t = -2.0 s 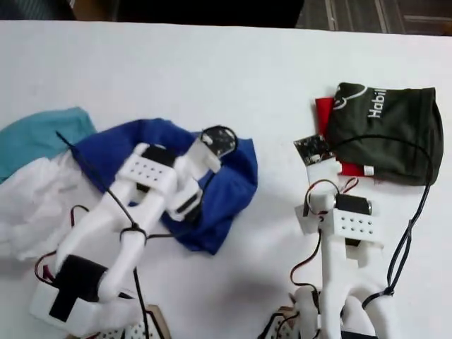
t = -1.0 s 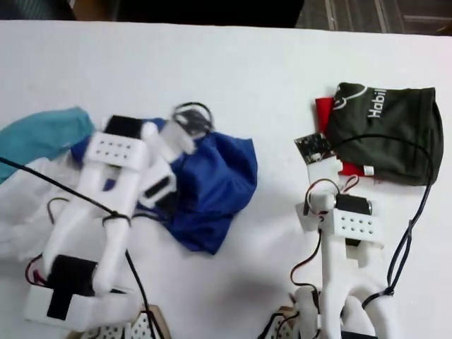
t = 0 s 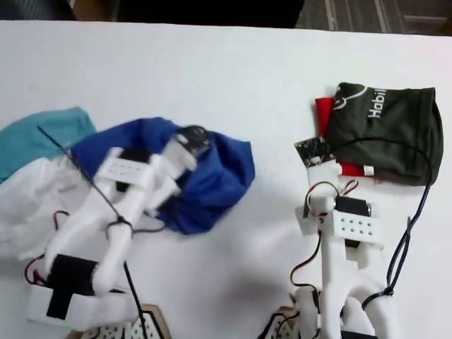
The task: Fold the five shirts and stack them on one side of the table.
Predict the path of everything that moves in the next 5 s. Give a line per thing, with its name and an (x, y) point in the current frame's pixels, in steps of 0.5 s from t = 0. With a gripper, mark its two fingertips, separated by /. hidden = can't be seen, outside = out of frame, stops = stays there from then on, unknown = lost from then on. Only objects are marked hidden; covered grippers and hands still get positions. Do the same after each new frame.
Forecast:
blue T-shirt: (174, 172) (155, 168) (136, 164) (117, 160) (165, 158) (213, 157) (261, 155) (265, 160) (268, 165) (268, 165) (268, 160)
left gripper: (157, 201)/(162, 208) (120, 180)/(124, 186) (82, 158)/(86, 165) (44, 137)/(48, 143) (90, 155)/(95, 161) (136, 173)/(142, 180) (182, 191)/(189, 198) (101, 184)/(109, 188) (20, 178)/(30, 179) (20, 178)/(30, 179) (63, 180)/(74, 183)
right gripper: (310, 233)/(319, 231) (262, 217)/(271, 212) (214, 202)/(223, 193) (165, 186)/(175, 174) (224, 172)/(233, 163) (282, 158)/(291, 153) (341, 145)/(349, 143) (264, 174)/(273, 168) (187, 203)/(196, 194) (202, 170)/(218, 157) (261, 132)/(270, 126)

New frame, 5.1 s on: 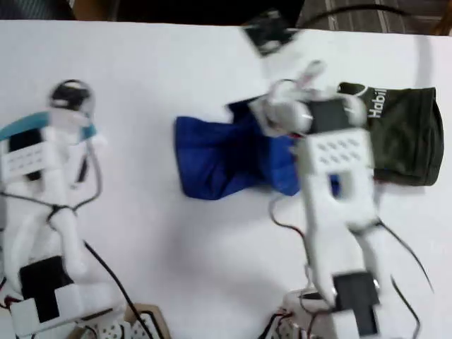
blue T-shirt: (268, 158) (285, 163) (301, 167) (298, 168) (264, 164) (240, 177) (226, 194) (216, 195) stops
left gripper: (74, 181)/(85, 184) (128, 170)/(137, 175) (183, 160)/(190, 165) (190, 147)/(195, 153) (126, 132)/(131, 139) (105, 148)/(110, 155) (130, 161)/(136, 166) (134, 142)/(147, 151) (138, 160)/(157, 181) (142, 186)/(160, 211) (145, 184)/(155, 197)
right gripper: (275, 124)/(282, 120) (329, 142)/(336, 141) (383, 161)/(389, 162) (406, 167)/(412, 168) (384, 153)/(390, 152) (350, 147)/(357, 145) (314, 163)/(321, 160) (297, 178)/(304, 175) (295, 182)/(302, 179) stops

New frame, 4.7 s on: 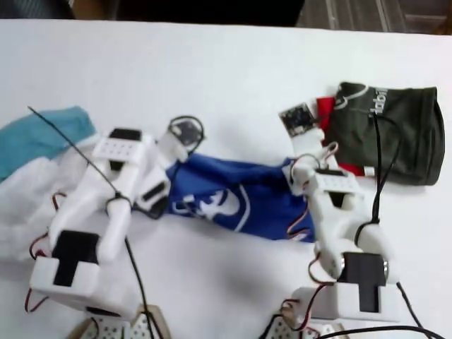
blue T-shirt: (215, 194) (218, 193) (222, 175) (225, 166) (215, 191) (215, 191) (216, 189) (217, 186) (216, 187) (214, 188) (216, 184)
left gripper: (143, 192)/(159, 217) (146, 178)/(152, 184) (130, 141)/(135, 147) (112, 113)/(118, 119) (125, 159)/(131, 165) (118, 160)/(124, 166) (111, 161)/(117, 167) (107, 162)/(113, 168) (102, 163)/(108, 169) (97, 164)/(102, 169) (101, 163)/(107, 168)
right gripper: (295, 182)/(302, 179) (295, 182)/(302, 179) (315, 144)/(323, 141) (328, 119)/(336, 116) (285, 162)/(292, 159) (270, 162)/(283, 156) (271, 153)/(284, 146) (281, 137)/(293, 133) (273, 138)/(290, 133) (269, 141)/(286, 137) (274, 132)/(283, 130)

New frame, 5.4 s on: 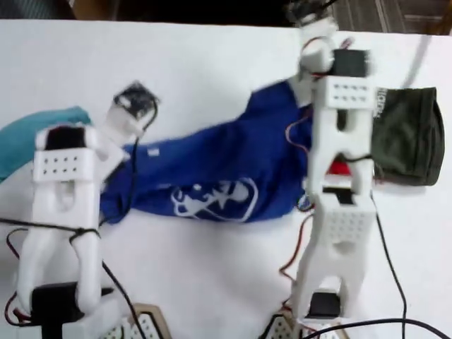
blue T-shirt: (226, 167) (234, 127) (251, 160) (246, 200) (244, 228) (243, 199) (232, 162) (230, 157) (237, 165) (238, 189) (236, 197)
left gripper: (117, 158)/(123, 164) (97, 114)/(103, 120) (47, 107)/(52, 113) (21, 122)/(26, 128) (4, 136)/(8, 142) (44, 128)/(49, 134) (104, 94)/(110, 100) (112, 77)/(118, 83) (119, 98)/(124, 104) (118, 142)/(124, 148) (123, 190)/(128, 196)
right gripper: (301, 95)/(309, 92) (349, 49)/(357, 47) (426, 93)/(433, 89) outside outside (391, 162)/(399, 161) (318, 86)/(325, 82) (306, 79)/(314, 76) (318, 88)/(325, 86) (320, 128)/(327, 125) (318, 203)/(326, 200)

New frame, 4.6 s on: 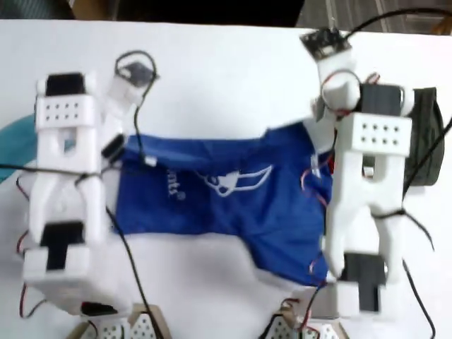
blue T-shirt: (238, 194) (236, 198) (234, 201) (233, 202) (233, 202) (231, 199) (224, 191) (220, 187) (220, 189) (220, 192) (220, 193)
left gripper: (118, 151)/(124, 157) (124, 200)/(130, 206) (126, 223)/(133, 230) (114, 185)/(127, 200) (117, 155)/(131, 170) (130, 150)/(141, 157) (123, 139)/(131, 145) (115, 136)/(124, 142) (118, 165)/(131, 175) (120, 193)/(131, 201) (122, 197)/(135, 206)
right gripper: (320, 136)/(328, 133) (317, 220)/(325, 217) (317, 259)/(326, 255) (328, 236)/(340, 229) (322, 202)/(336, 196) (303, 178)/(315, 172) (291, 158)/(299, 154) (282, 160)/(292, 155) (262, 195)/(274, 187) (264, 223)/(273, 216) (266, 220)/(275, 214)

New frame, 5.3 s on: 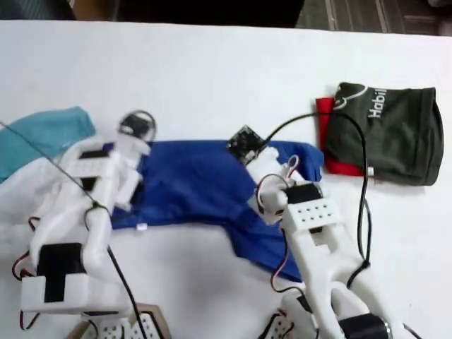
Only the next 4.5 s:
right gripper: (267, 218)/(276, 212) (271, 233)/(280, 227) (273, 238)/(281, 231) (270, 239)/(279, 233) (262, 260)/(272, 252) (254, 272)/(266, 262) (262, 268)/(276, 258) (270, 258)/(285, 249) (269, 264)/(284, 255) (268, 270)/(283, 261)

